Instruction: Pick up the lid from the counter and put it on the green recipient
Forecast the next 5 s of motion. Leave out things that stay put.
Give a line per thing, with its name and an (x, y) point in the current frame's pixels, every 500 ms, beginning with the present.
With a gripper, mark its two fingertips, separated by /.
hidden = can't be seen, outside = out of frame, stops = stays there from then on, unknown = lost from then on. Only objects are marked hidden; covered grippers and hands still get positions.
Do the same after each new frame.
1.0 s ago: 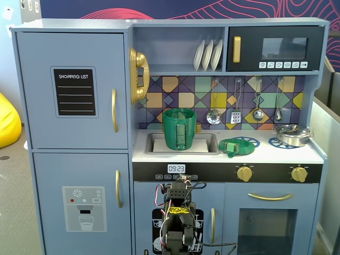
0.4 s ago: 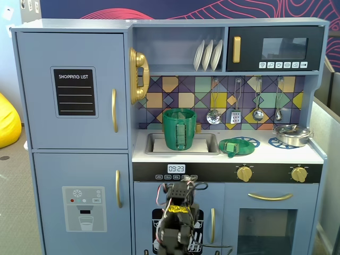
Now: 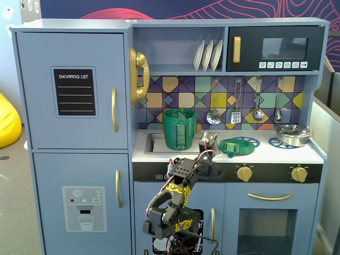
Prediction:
green lid: (237, 147) (237, 147) (237, 147) (237, 147) (226, 127) (207, 107) (182, 107) (180, 112) stops
black robot gripper: (215, 168)/(222, 171) (224, 150)/(235, 151) (227, 147)/(241, 149) (228, 147)/(238, 148) (219, 127)/(227, 128) (202, 107)/(211, 107) (180, 106)/(189, 106) (177, 111)/(188, 111) (177, 110)/(190, 110) (176, 106)/(192, 106) (175, 113)/(192, 113)

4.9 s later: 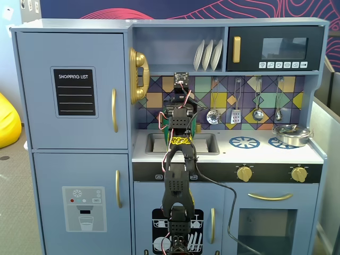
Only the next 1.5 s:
black robot gripper: (175, 103)/(194, 103) (174, 153)/(183, 153) (176, 187)/(181, 187) (178, 189)/(183, 189)

